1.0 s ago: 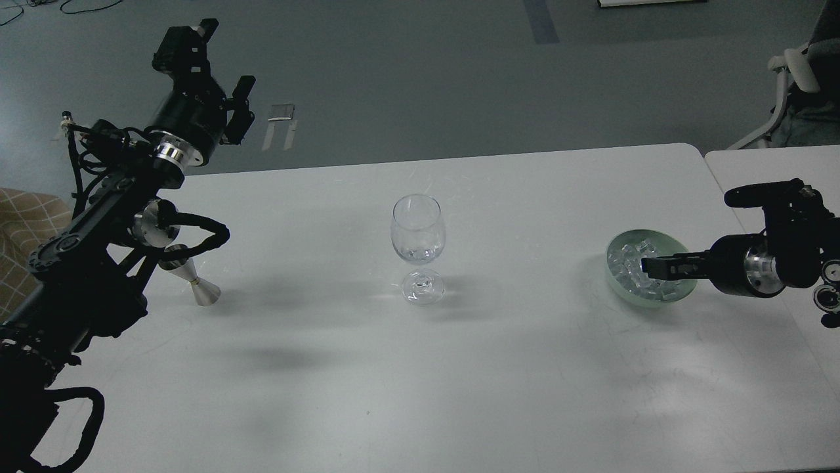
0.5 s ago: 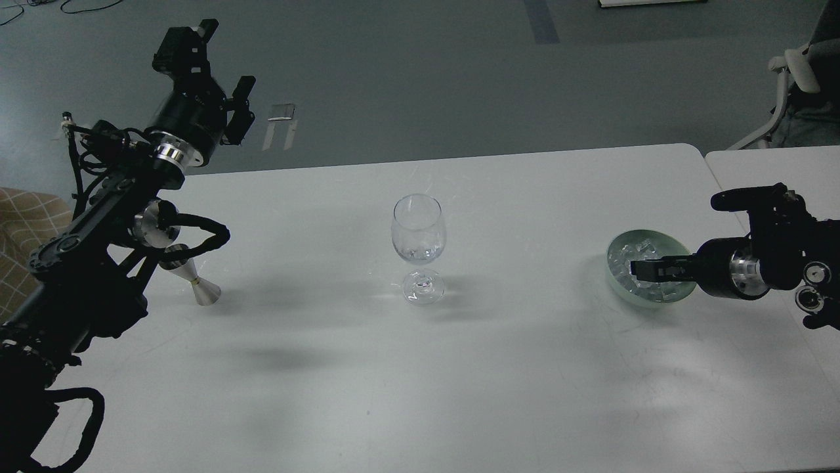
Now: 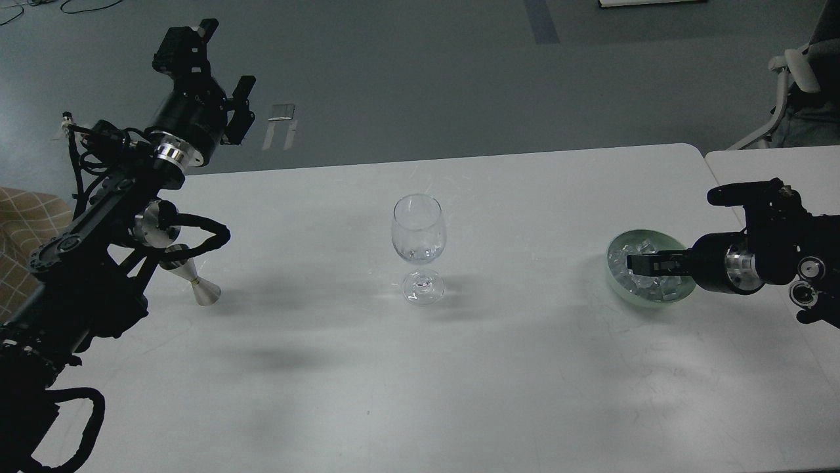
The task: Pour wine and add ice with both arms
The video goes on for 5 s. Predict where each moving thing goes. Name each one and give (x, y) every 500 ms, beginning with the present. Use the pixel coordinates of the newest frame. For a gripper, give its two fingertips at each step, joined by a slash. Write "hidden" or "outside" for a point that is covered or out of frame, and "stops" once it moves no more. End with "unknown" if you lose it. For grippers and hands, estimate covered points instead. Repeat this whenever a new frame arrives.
clear ice cube: (650, 259) (650, 259) (650, 259) (651, 258) (688, 195) (681, 28) (578, 77) (474, 129) (427, 170) (420, 183) (421, 187)
robot's right gripper: (629, 266)/(660, 263) (637, 267)/(662, 265) (635, 270)/(653, 269) (646, 267)/(650, 267) (677, 211)/(682, 211) (652, 32)/(657, 32) (475, 53)/(480, 52) (436, 140)/(441, 139) (413, 190)/(418, 188) (412, 195)/(420, 191) (407, 202)/(420, 196)

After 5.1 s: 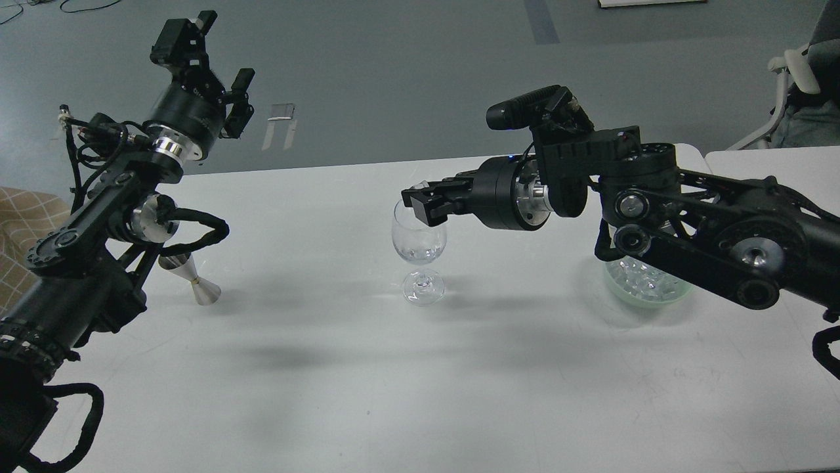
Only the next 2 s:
clear ice cube: (421, 188) (418, 240) (417, 247) stops
robot's left gripper: (210, 14)/(247, 67) (210, 13)/(247, 66) (210, 13)/(247, 66) (212, 14)/(249, 67) outside/(252, 48)
robot's right gripper: (405, 202)/(422, 195) (395, 205)/(421, 194) (400, 113)/(452, 101) outside outside

